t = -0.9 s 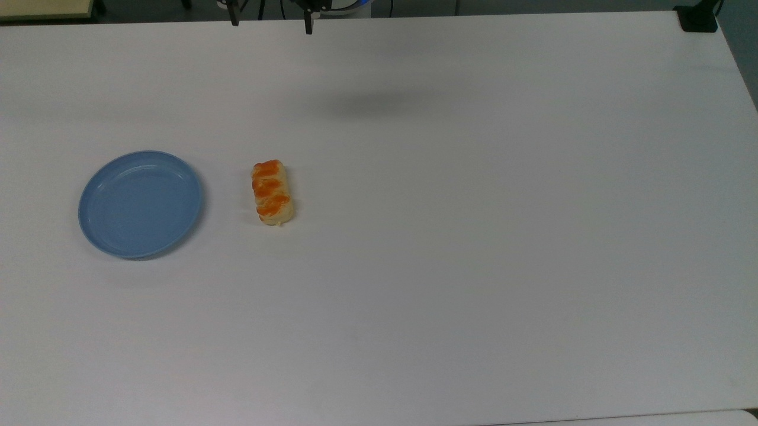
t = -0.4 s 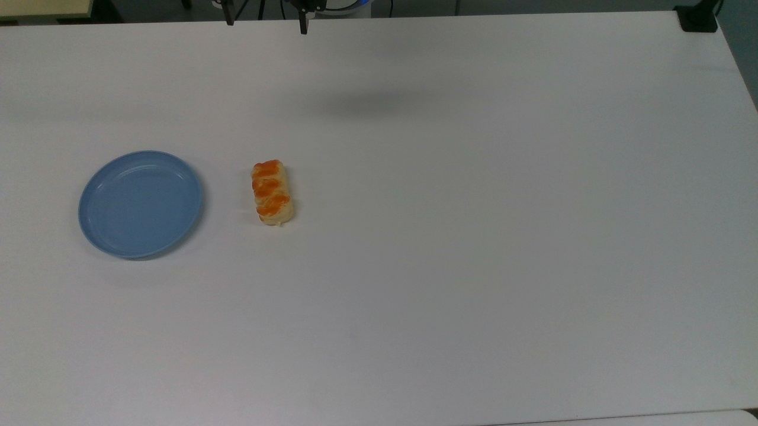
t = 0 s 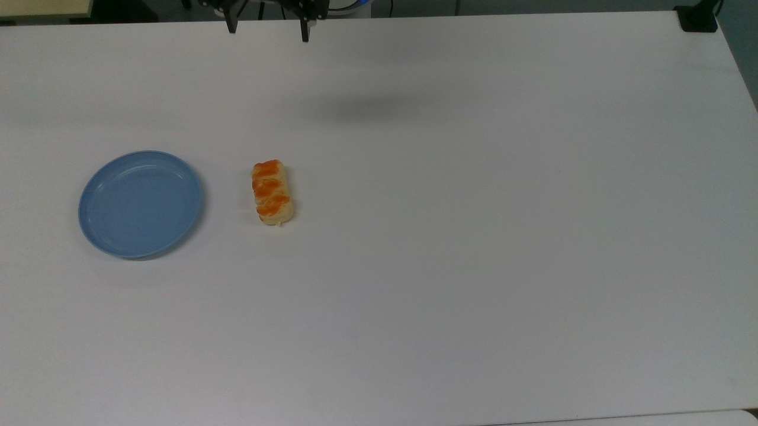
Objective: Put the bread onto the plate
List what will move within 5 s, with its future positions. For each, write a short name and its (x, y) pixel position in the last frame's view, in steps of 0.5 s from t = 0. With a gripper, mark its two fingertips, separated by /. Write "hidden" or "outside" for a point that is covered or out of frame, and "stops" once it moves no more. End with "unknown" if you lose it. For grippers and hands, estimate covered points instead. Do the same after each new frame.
golden bread loaf: (272, 193) (272, 193) (272, 193) (272, 193) (269, 194) (215, 186) (160, 191) (139, 200) stops
gripper: (236, 30)/(301, 38) (245, 114)/(306, 119) (250, 181)/(303, 178) (242, 194)/(289, 192) (257, 197)/(282, 196) (206, 187)/(233, 189) (133, 185)/(161, 187) (122, 200)/(155, 201) (122, 206)/(180, 209) (203, 146)/(266, 160) (253, 47)/(319, 59)

